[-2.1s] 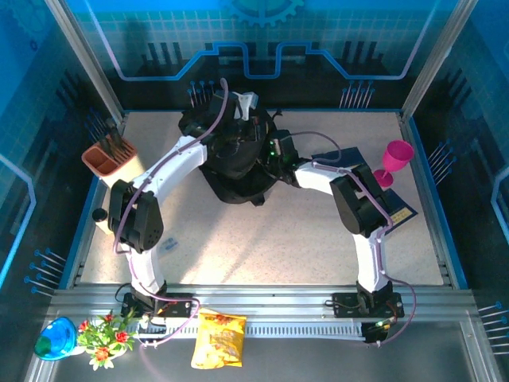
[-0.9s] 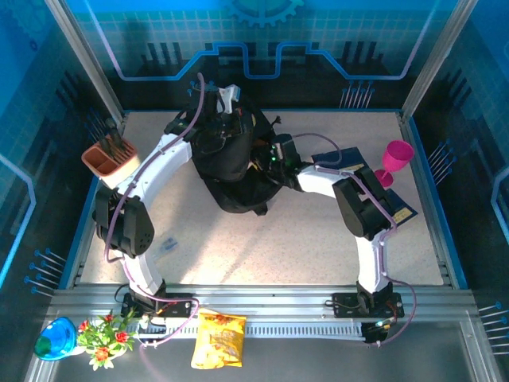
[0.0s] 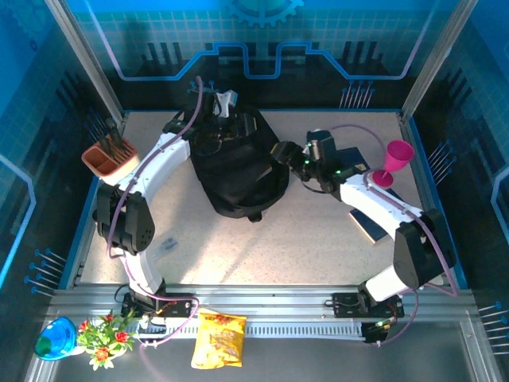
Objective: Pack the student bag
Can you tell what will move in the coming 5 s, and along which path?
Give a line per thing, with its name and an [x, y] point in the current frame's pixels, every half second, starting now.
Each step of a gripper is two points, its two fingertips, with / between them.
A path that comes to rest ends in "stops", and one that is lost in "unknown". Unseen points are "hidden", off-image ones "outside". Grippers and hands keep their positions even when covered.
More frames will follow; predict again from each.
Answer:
blue book with yellow label: [340, 166] [340, 166] [340, 166] [335, 178] [325, 199] [319, 212] [319, 212] [319, 212] [318, 211] [320, 206] [320, 203]
robot's left gripper: [245, 129]/[255, 126] [234, 160]/[251, 155] [211, 180]/[228, 170] [209, 164]/[229, 153] [239, 156]/[261, 148] [279, 175]/[300, 172] [293, 203]/[305, 202] [297, 204]/[307, 203] [298, 206]/[309, 204] [306, 195]/[312, 194] [312, 192]/[319, 191]
robot's right gripper: [276, 152]/[290, 164] [309, 147]/[327, 159] [302, 150]/[320, 160] [299, 165]/[316, 174] [289, 213]/[306, 221] [327, 187]/[343, 198] [332, 211]/[340, 215] [332, 213]/[338, 216] [331, 212]/[337, 215] [332, 211]/[337, 215] [330, 209]/[334, 212]

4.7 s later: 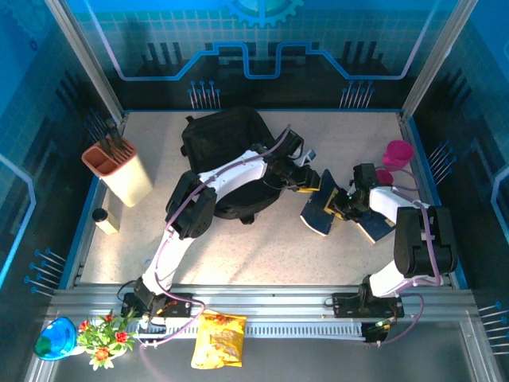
blue book with yellow label: [321, 203] [320, 203] [317, 199] [284, 162] [268, 143] [268, 143] [300, 138] [326, 150] [331, 155] stops
robot's left gripper: [313, 191]/[319, 190] [312, 194]/[318, 192] [308, 191]/[311, 191] [267, 147]/[269, 146] [260, 142]/[261, 140] [260, 142]/[261, 140] [248, 153]/[261, 147] [266, 181]/[281, 184] [268, 187]/[278, 192] stops
robot's right gripper: [330, 209]/[335, 213] [330, 209]/[333, 212] [327, 204]/[333, 210] [305, 175]/[312, 189] [281, 164]/[283, 182] [279, 156]/[279, 163] [305, 153]/[305, 154] [336, 162]/[337, 163] [338, 168]/[339, 169] stops

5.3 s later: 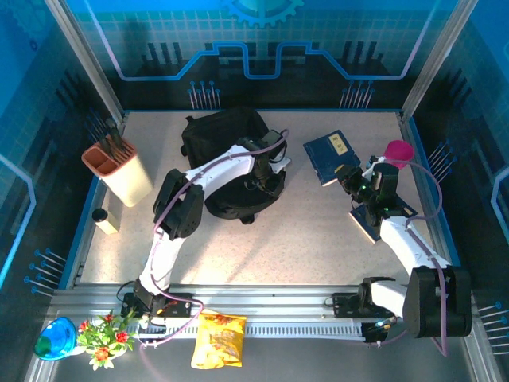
blue book with yellow label: [332, 157] [332, 157] [328, 158] [304, 162] [266, 166] [249, 162] [244, 159] hidden hidden hidden hidden
robot's left gripper: [272, 191]/[277, 193] [275, 189]/[276, 190] [269, 165]/[269, 165] [269, 136]/[269, 136] [270, 135]/[270, 135] [264, 132]/[264, 132] [258, 134]/[258, 134] [246, 159]/[258, 159] [224, 152]/[251, 153] [225, 150]/[251, 151] [237, 151]/[261, 152]
robot's right gripper: [338, 169]/[339, 171] [339, 169]/[340, 170] [339, 170]/[339, 171] [306, 184]/[307, 185] [274, 181]/[276, 182] [257, 169]/[258, 170] [256, 169]/[266, 177] [314, 163]/[338, 175] [342, 184]/[366, 196] [345, 193]/[367, 206] [338, 199]/[360, 211]

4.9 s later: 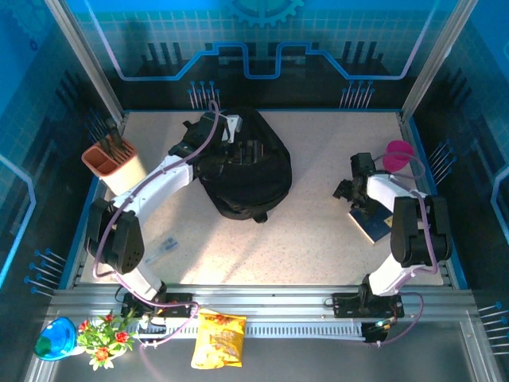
blue book with yellow label: [382, 214] [342, 219] [326, 221] [326, 221] [327, 221] [325, 218] [326, 213] [323, 203] [311, 177] [286, 150] [272, 137]
robot's left gripper: [234, 149]/[259, 150] [253, 153]/[276, 154] [281, 165]/[302, 167] [304, 196]/[321, 200] [304, 208]/[315, 210] [304, 212]/[314, 213] [308, 207]/[316, 206] [312, 205]/[316, 204] [307, 183]/[309, 182] [285, 151]/[287, 150] [268, 141]/[269, 140]
robot's right gripper: [342, 198]/[363, 210] [300, 210]/[321, 219] [313, 197]/[332, 207] [337, 221]/[353, 231] [341, 231]/[345, 233] [339, 228]/[342, 230] [339, 226]/[341, 228] [333, 215]/[336, 216] [325, 190]/[335, 199] [318, 164]/[325, 177] [287, 155]/[288, 171]

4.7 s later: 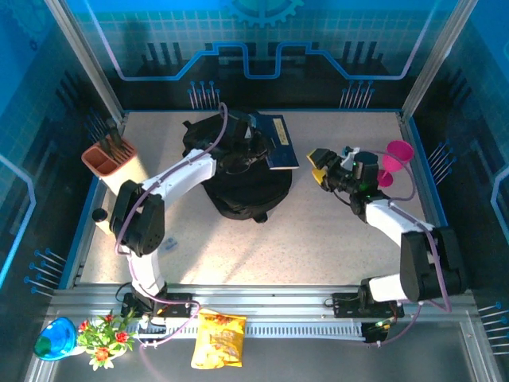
blue book with yellow label: [274, 142] [270, 133] [275, 136] [307, 139] [329, 146] [332, 152] [323, 159] [309, 169] [291, 172] [267, 165] [253, 162]
robot's left gripper: [271, 149]/[273, 147] [267, 138]/[268, 137] [264, 142]/[269, 137] [264, 161]/[281, 161] [273, 186]/[284, 189] [277, 191]/[282, 193] [277, 185]/[278, 185] [261, 147]/[262, 147] [266, 143]/[267, 144] stops
robot's right gripper: [309, 155]/[313, 169] [277, 144]/[277, 159] [278, 148]/[278, 149] [319, 149]/[320, 150] [337, 162]/[338, 163] [337, 165]/[338, 166] [338, 168]/[339, 169] [326, 178]/[327, 179] [300, 183]/[301, 184] [277, 177]/[278, 178] [256, 169]/[257, 170]

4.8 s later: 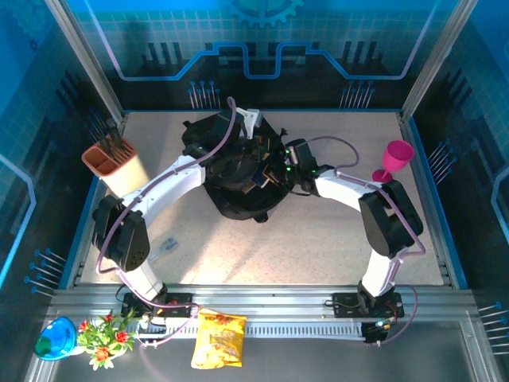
black backpack: [239, 163] [239, 163] [239, 162] [239, 162] [239, 162] [238, 162] [244, 157] [246, 156] [247, 156] [247, 156] [252, 158]
robot's left gripper: [267, 143]/[268, 143] [265, 144]/[265, 144] [262, 149]/[266, 149] [230, 165]/[250, 161] [197, 202]/[217, 187] [194, 200]/[211, 184] [201, 196]/[214, 183] [221, 185]/[225, 179] [225, 182]/[227, 178] [227, 173]/[227, 173] [233, 175]/[233, 175]
robot's right gripper: [266, 173]/[267, 175] [250, 170]/[254, 174] [273, 169]/[283, 180] [301, 180]/[320, 189] [287, 200]/[308, 207] [262, 193]/[279, 199] [289, 177]/[302, 182] [298, 165]/[314, 171] [297, 171]/[312, 177] [273, 189]/[288, 192] [254, 197]/[270, 203]

